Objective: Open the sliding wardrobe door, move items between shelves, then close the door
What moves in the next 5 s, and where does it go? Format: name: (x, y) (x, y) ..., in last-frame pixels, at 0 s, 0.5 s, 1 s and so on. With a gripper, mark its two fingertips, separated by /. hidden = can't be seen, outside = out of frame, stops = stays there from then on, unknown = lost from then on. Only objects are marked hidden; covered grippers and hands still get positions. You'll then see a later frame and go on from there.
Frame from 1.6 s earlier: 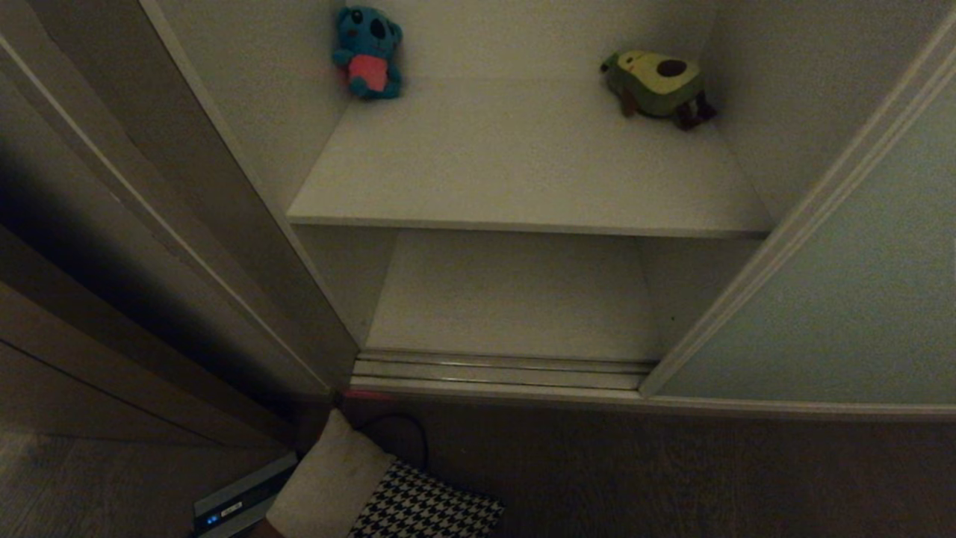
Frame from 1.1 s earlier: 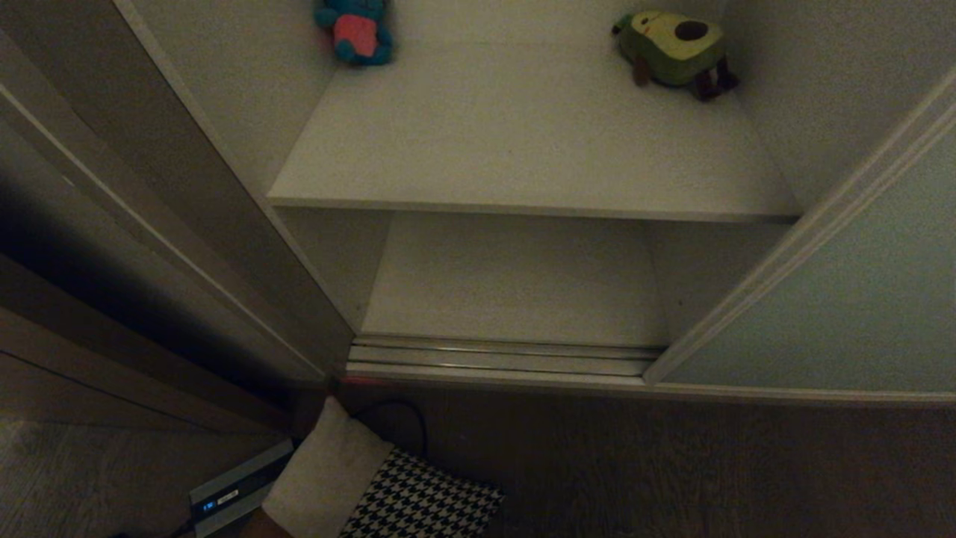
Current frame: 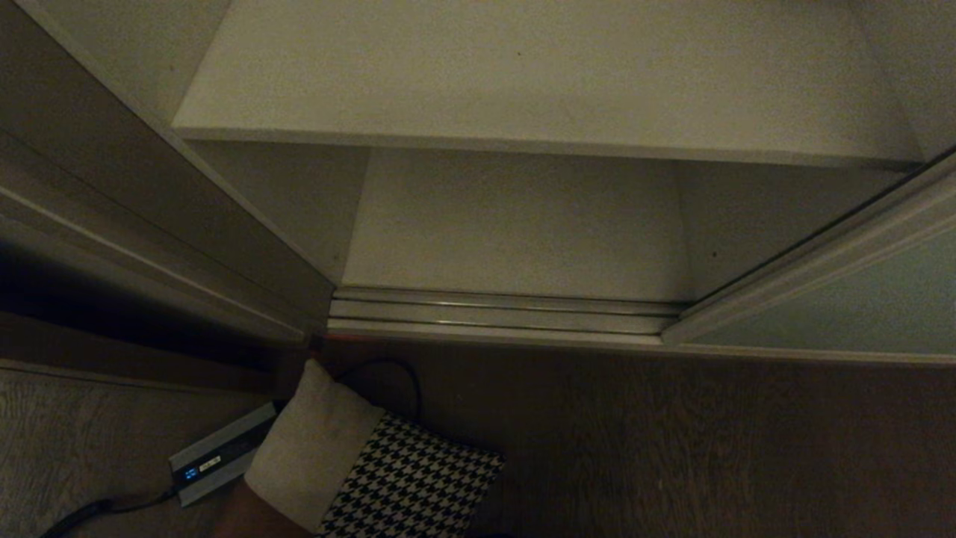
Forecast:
houndstooth patchwork pillow: (354, 492) (347, 485) (339, 479) stops
robot's left gripper: outside outside outside outside outside (97, 536)/(99, 537) (183, 516)/(184, 517) (244, 477)/(245, 477) (296, 445)/(296, 446) (310, 409)/(338, 423) (328, 392)/(370, 413)

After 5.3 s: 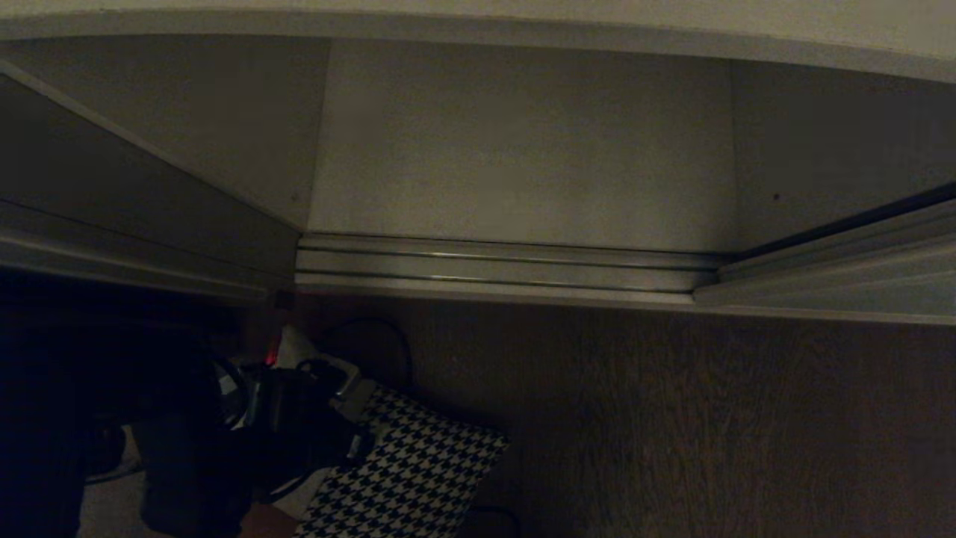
houndstooth patchwork pillow: (341, 480) (349, 487) (352, 491) (354, 493) (351, 486) (355, 465) (356, 408) (363, 341) (424, 260) (434, 231) (442, 226)
robot's left gripper: (335, 403)/(380, 426) (342, 416)/(388, 442) (357, 429)/(382, 445) (371, 435)/(374, 437) (359, 429)/(363, 431) (352, 419)/(355, 421) (324, 378)/(328, 380) (320, 301)/(323, 302) (379, 228)/(382, 229) (395, 140)/(398, 140) (420, 142)/(424, 142)

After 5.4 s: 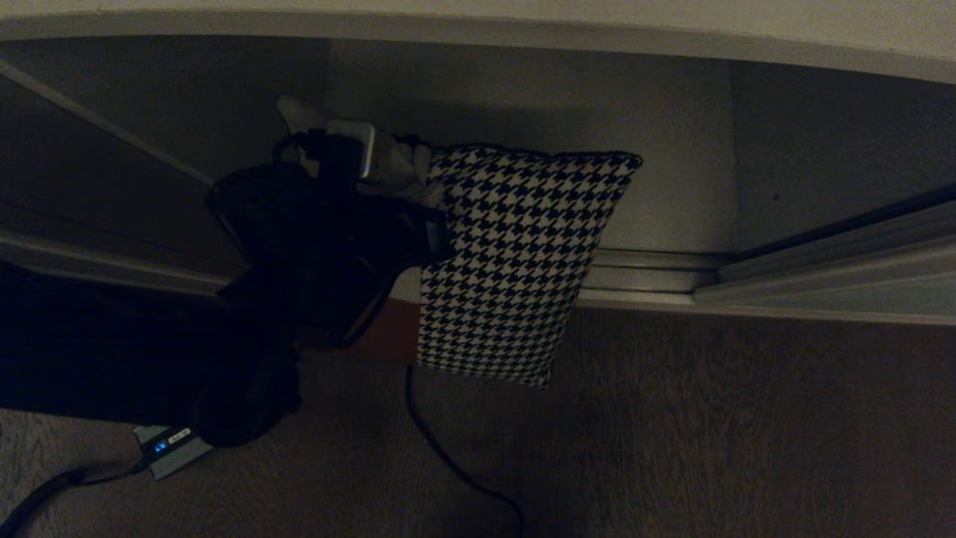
houndstooth patchwork pillow: (445, 251) (442, 239) (418, 164) (428, 176) (438, 187) (444, 194) (443, 194) (442, 194) (444, 191) (446, 186) (450, 176)
robot's left gripper: (425, 179)/(428, 179) (419, 133)/(423, 133) (374, 28)/(377, 28) (393, 48)/(396, 48) (422, 81)/(431, 80) (393, 73)/(448, 67) (399, 110)/(449, 107) (432, 226)/(433, 226) (455, 288)/(456, 288) (486, 274)/(487, 275) (509, 229)/(510, 230)

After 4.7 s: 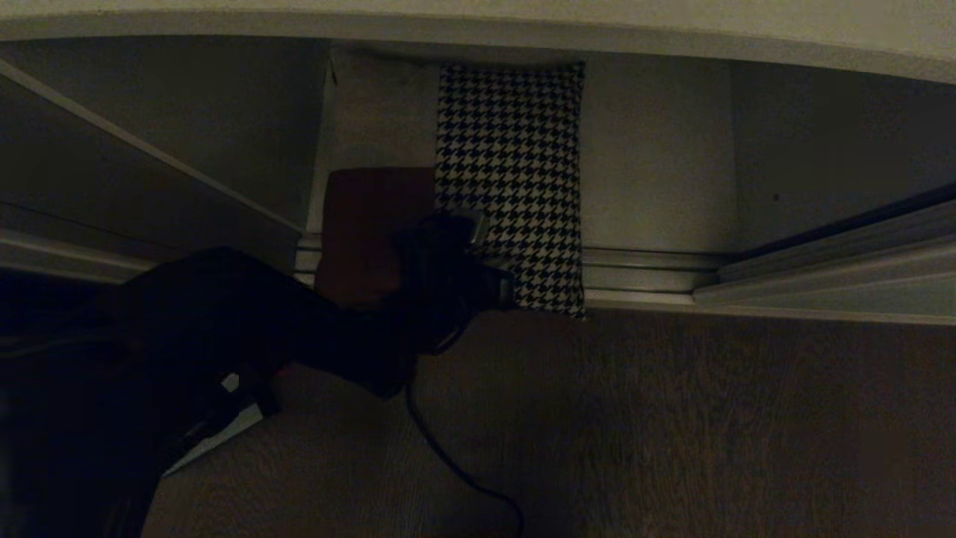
houndstooth patchwork pillow: (450, 179) (450, 174) (450, 173) (450, 173) (450, 173) (450, 173) (450, 173) (450, 173) (450, 173) (451, 182) (454, 210)
robot's left gripper: (496, 255)/(497, 255) (510, 216)/(511, 216) (496, 255)/(497, 255) (418, 272)/(419, 273) (261, 356)/(262, 356) (76, 388)/(78, 388) outside outside stops

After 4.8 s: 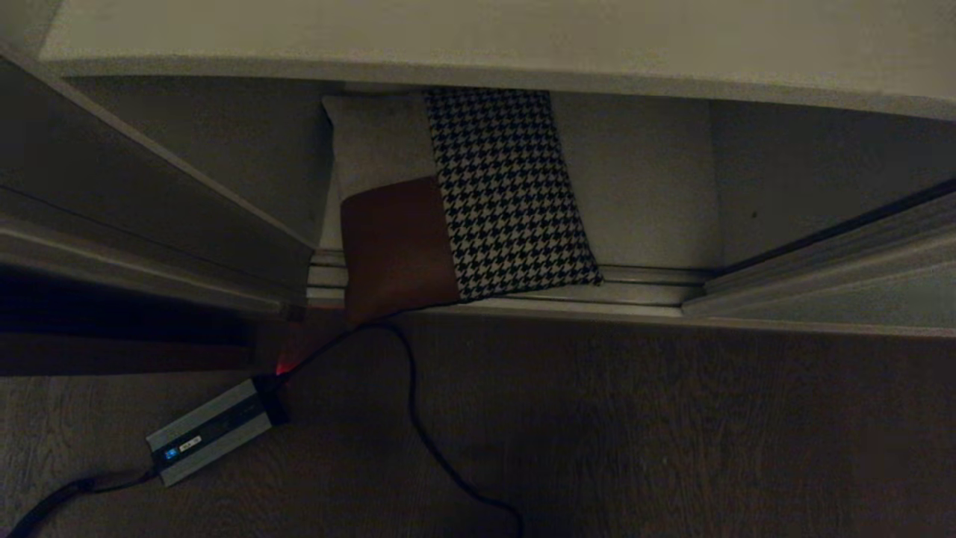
houndstooth patchwork pillow: (453, 199) (457, 227) (460, 255) (463, 280) (465, 297) (466, 309) stops

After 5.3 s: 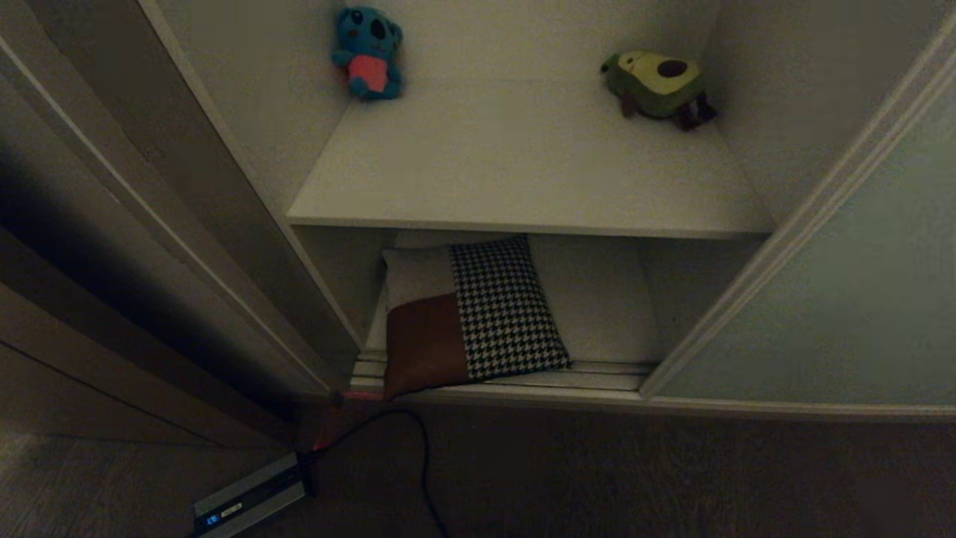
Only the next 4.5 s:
robot's right gripper: outside outside outside outside outside outside (927, 200)/(928, 201) (900, 185)/(901, 185) (889, 180)/(890, 180) (865, 180)/(866, 181)

